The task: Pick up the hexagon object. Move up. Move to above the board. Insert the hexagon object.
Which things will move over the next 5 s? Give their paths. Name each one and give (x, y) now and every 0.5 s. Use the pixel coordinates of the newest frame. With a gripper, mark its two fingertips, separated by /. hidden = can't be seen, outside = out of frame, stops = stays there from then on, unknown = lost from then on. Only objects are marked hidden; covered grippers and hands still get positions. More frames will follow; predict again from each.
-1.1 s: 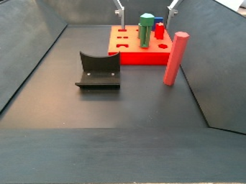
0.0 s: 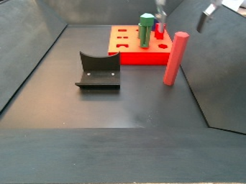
red hexagonal peg: (176, 58) (176, 58) (177, 58) (180, 58) (180, 57) (181, 53) (189, 38) (201, 19) hidden hidden hidden
gripper: (164, 31)/(197, 32) (167, 43)/(198, 42) (167, 51)/(197, 49) (175, 50)/(189, 49) (175, 49)/(189, 49) (175, 44)/(189, 44) (183, 28)/(198, 27) (198, 3)/(215, 3) outside outside outside

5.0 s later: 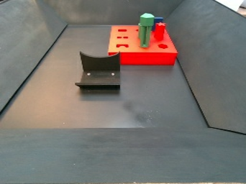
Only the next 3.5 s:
red hexagonal peg: hidden hidden (153, 2) (169, 7) (170, 15) (169, 21) (168, 26) (167, 31)
gripper: outside outside outside outside (165, 5)/(177, 5) (165, 11)/(177, 12) (165, 13)/(177, 13) (162, 22)/(174, 23)

